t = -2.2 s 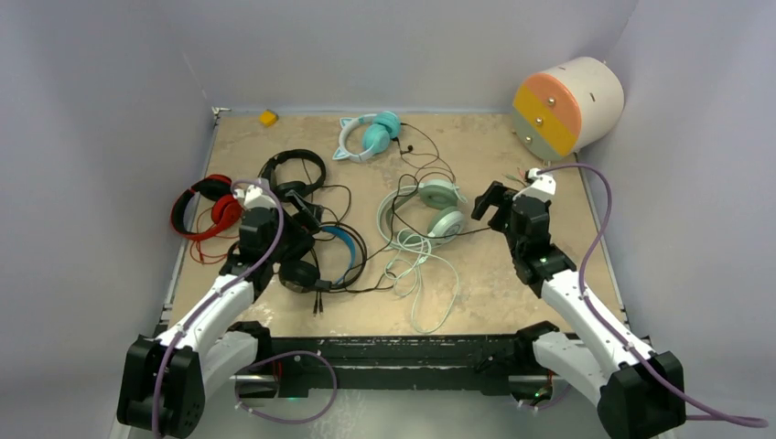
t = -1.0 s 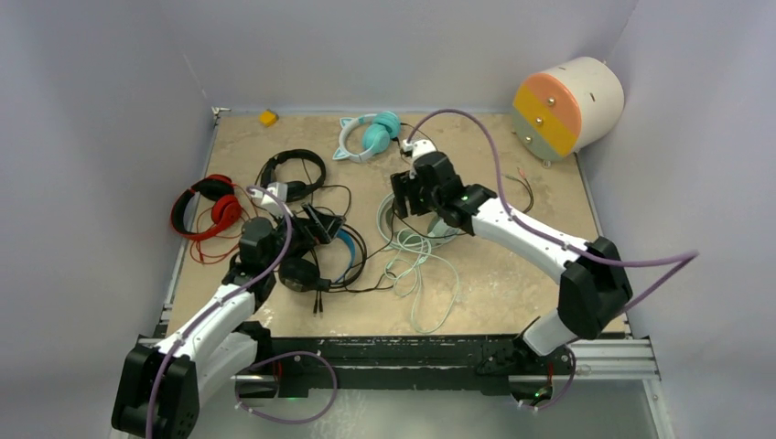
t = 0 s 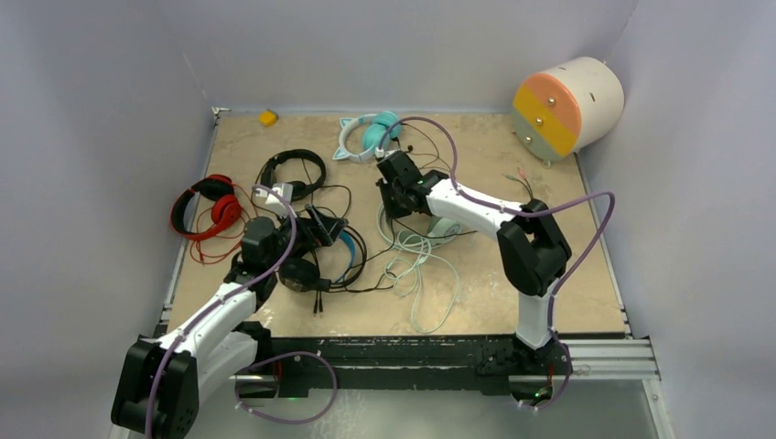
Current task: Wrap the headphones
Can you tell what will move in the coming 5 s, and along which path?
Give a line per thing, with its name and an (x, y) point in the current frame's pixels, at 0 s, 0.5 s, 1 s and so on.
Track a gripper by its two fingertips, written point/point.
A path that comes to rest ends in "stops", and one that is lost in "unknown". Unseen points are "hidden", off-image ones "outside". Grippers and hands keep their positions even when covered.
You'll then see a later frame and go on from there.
black headset with blue headband: (321, 255) (321, 255) (321, 255) (323, 253) (323, 253) (323, 253) (323, 253) (323, 244) (328, 232) (344, 227) (369, 231)
thin black audio cable: (424, 233) (424, 229) (424, 226) (426, 252) (420, 262) (418, 274) stops
robot's left gripper: (323, 221)/(346, 221) (317, 217)/(340, 216) (297, 220)/(323, 213) (278, 229)/(306, 213) (300, 240)/(328, 228) (326, 239)/(358, 232) (343, 244)/(376, 244) (356, 249)/(359, 249) (360, 201)/(362, 201) (373, 210)/(374, 209) (384, 216)/(385, 215)
robot's right gripper: (388, 214)/(391, 213) (392, 166)/(392, 166) (403, 169)/(403, 169) (415, 235)/(415, 235) (377, 266)/(377, 266) (419, 288)/(436, 283) (422, 269)/(442, 265) (421, 269)/(437, 265) (380, 266)/(399, 257) (362, 267)/(375, 245) (354, 253)/(361, 239)

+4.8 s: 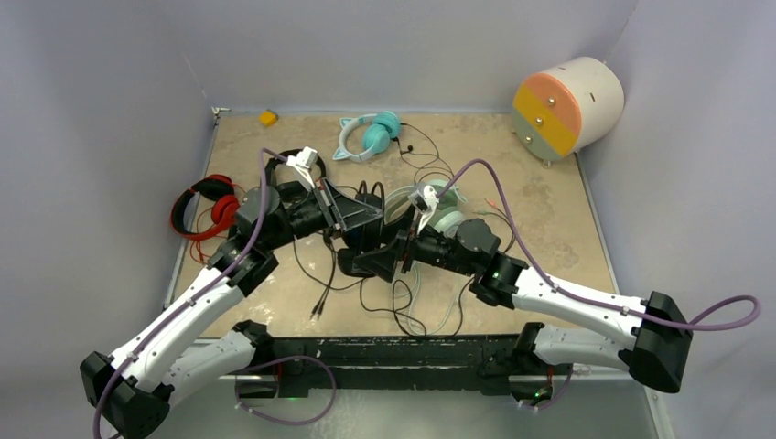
black headset with blue headband: (363, 230) (384, 233) (382, 242) (348, 238) (339, 236) (336, 233) (336, 232) (336, 229) (338, 221) (334, 216) (332, 213)
robot's left gripper: (382, 212)/(383, 211) (378, 218)/(383, 212) (305, 225)/(334, 208) (287, 251)/(321, 234) (286, 250)/(321, 236) (284, 229)/(315, 214) (289, 237)/(316, 227) (295, 226)/(307, 223) (300, 226)/(304, 224) (287, 228)/(291, 226) (285, 226)/(288, 224)
robot's right gripper: (354, 258)/(366, 236) (360, 248)/(360, 248) (350, 247)/(350, 247) (342, 271)/(362, 254) (368, 251)/(396, 236) (362, 233)/(390, 222) (359, 234)/(386, 222) (360, 234)/(387, 222) (361, 231)/(388, 220) (373, 225)/(401, 214) (386, 237)/(411, 224)

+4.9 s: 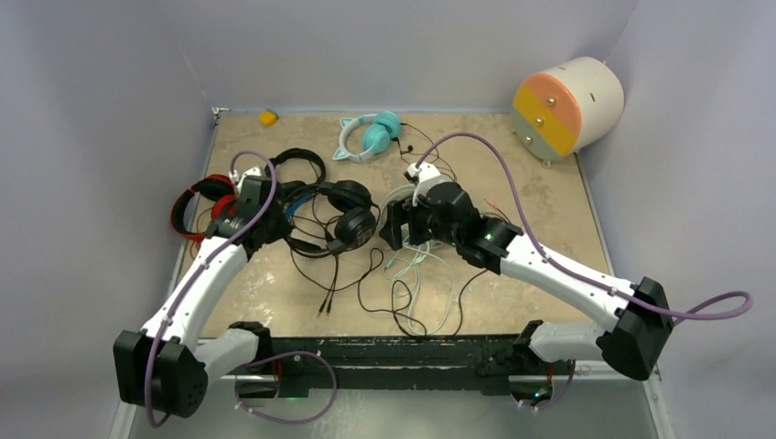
black headset with blue headband: (330, 218) (342, 189) (345, 150) (350, 141) (354, 134) (343, 136) (335, 144) (342, 183) (350, 222) (355, 253) (339, 232)
robot's left gripper: (284, 229)/(288, 228) (297, 199)/(301, 197) (301, 141)/(304, 140) (311, 136)/(314, 135) (319, 145)/(322, 142) (308, 166)/(310, 162) (314, 171)/(315, 167) (328, 197)/(329, 196) (340, 220)/(343, 220) (318, 216)/(322, 218) (293, 190)/(297, 192)
robot's right gripper: (381, 232)/(407, 220) (391, 252)/(411, 232) (376, 256)/(392, 228) (367, 252)/(380, 222) (355, 235)/(356, 233) (346, 266)/(346, 266) (348, 263)/(348, 263) (356, 234)/(356, 234) (364, 218)/(364, 218) (384, 215)/(384, 215) (383, 227)/(384, 227)

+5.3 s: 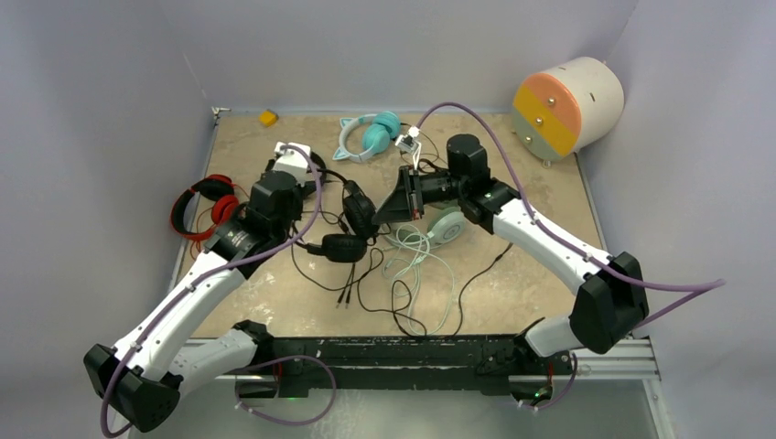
black headset with blue headband: (330, 218) (337, 196) (334, 180) (334, 157) (337, 126) (345, 105) (353, 107) (354, 108) (346, 106) (334, 101) (329, 100)
robot's left gripper: (284, 189)/(288, 190) (276, 193)/(281, 191) (276, 185)/(280, 183) (287, 168)/(292, 166) (288, 135)/(292, 133) (291, 106)/(295, 104) (299, 110)/(303, 108) (302, 114)/(306, 111) (299, 118)/(302, 116) (260, 100)/(264, 98) (272, 102)/(277, 99)
robot's right gripper: (371, 221)/(372, 220) (348, 232)/(350, 231) (351, 249)/(355, 242) (366, 259)/(371, 246) (358, 260)/(370, 236) (338, 235)/(350, 207) (328, 234)/(336, 203) (311, 250)/(319, 221) (315, 235)/(315, 235) (358, 267)/(358, 267) (371, 248)/(371, 248)

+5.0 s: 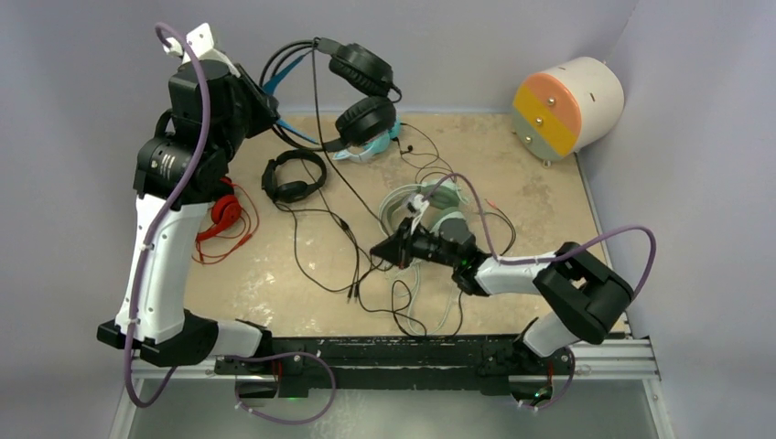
black headset with blue headband: (329, 96) (344, 177) (350, 221) (344, 208) (343, 201) (341, 195) (339, 192) (340, 190) (341, 183) (341, 176) (344, 174)
small black headphones: (293, 175) (296, 177) (300, 180) (304, 182) (306, 184) stops
robot's left gripper: (271, 101)/(276, 99) (318, 179)/(322, 180) (312, 192)/(316, 195) (297, 162)/(301, 164) (291, 165)/(295, 167) (287, 176)/(292, 176) (280, 188)/(285, 187) (277, 182)/(281, 181) (279, 173)/(283, 172) (279, 165)/(283, 164) (297, 189)/(301, 188)
robot's right gripper: (370, 249)/(370, 249) (390, 194)/(390, 194) (402, 204)/(402, 204) (389, 210)/(390, 210) (358, 210)/(359, 210) (338, 211)/(341, 210) (348, 231)/(352, 228) (355, 234)/(360, 229) (360, 240)/(365, 230) (371, 255)/(381, 233) (370, 251)/(385, 229)

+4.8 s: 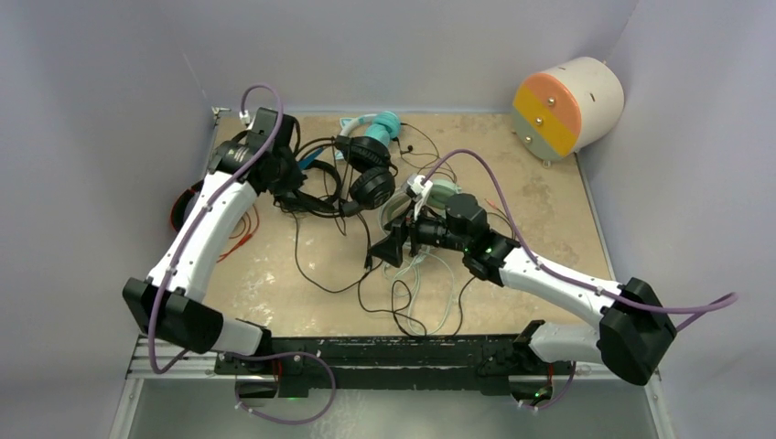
black headset with blue headband: (343, 175) (346, 173) (335, 134) (346, 131) (352, 129) (351, 127) (350, 124) (348, 123) (354, 166) (352, 197) (353, 220)
small black headphones: (308, 187) (309, 188) (310, 199) (317, 212) (320, 217) (336, 223) (356, 228) (363, 226) stops
robot's left gripper: (295, 185)/(299, 184) (299, 187)/(303, 185) (283, 152)/(287, 150) (296, 151)/(300, 148) (302, 148)/(305, 146) (299, 145)/(303, 143) (297, 143)/(300, 141) (297, 143)/(300, 141) (307, 162)/(311, 160) (305, 190)/(308, 191) (304, 196)/(308, 197)
robot's right gripper: (368, 250)/(383, 228) (370, 253)/(387, 232) (362, 251)/(376, 227) (342, 234)/(356, 204) (314, 218)/(326, 187) (331, 184)/(331, 184) (390, 132)/(390, 132) (416, 134)/(416, 134) (419, 159)/(419, 159) (403, 156)/(403, 156) (405, 195)/(405, 195)

